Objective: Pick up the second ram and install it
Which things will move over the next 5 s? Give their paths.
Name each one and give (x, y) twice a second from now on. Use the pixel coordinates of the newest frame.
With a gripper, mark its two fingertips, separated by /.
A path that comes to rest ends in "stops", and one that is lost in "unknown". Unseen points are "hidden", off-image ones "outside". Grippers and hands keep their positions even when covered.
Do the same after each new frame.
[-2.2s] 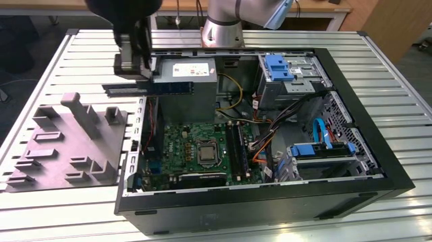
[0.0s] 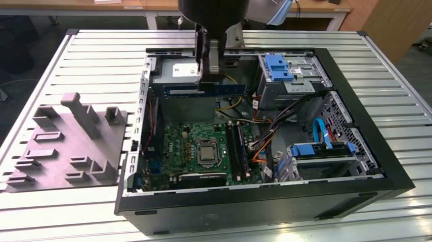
blue RAM stick: (205, 90) (212, 92) (215, 93) (215, 95) (215, 98) (216, 101) (216, 104) (218, 108) (219, 112) (220, 114) (220, 116)
gripper: (207, 93)/(207, 94) (214, 95)/(214, 95) (214, 95)/(214, 95) (214, 98)/(214, 98) (214, 101)/(214, 102) (215, 104)/(215, 105) (217, 107)/(218, 108) (218, 111)/(218, 111) (220, 114)/(220, 114) (221, 116)/(221, 117) (221, 118)/(221, 119)

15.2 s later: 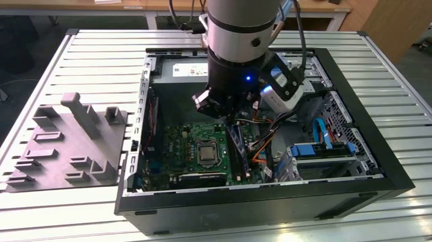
blue RAM stick: (231, 126) (231, 127) (231, 128) (231, 128) (231, 129) (231, 131) (231, 133) (231, 135) (231, 135) (234, 136) (238, 136)
gripper: (230, 125)/(229, 125) (231, 126)/(230, 126) (231, 126)/(230, 127) (231, 127)/(231, 127) (231, 128)/(231, 128) (231, 130)/(231, 130) (231, 131)/(230, 131) (231, 133)/(230, 133) (231, 133)/(230, 133) (233, 133)/(233, 133) (237, 133)/(237, 133)

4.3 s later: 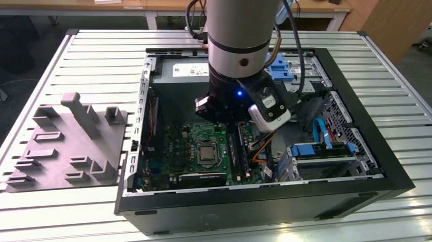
blue RAM stick: (232, 136) (236, 136) (238, 137) (238, 139) (237, 142) (237, 143) stops
gripper: (232, 133)/(231, 133) (236, 133)/(235, 133) (238, 134)/(237, 134) (238, 136)/(237, 136) (237, 138)/(237, 138) (237, 140)/(236, 140) (237, 141)/(237, 141) stops

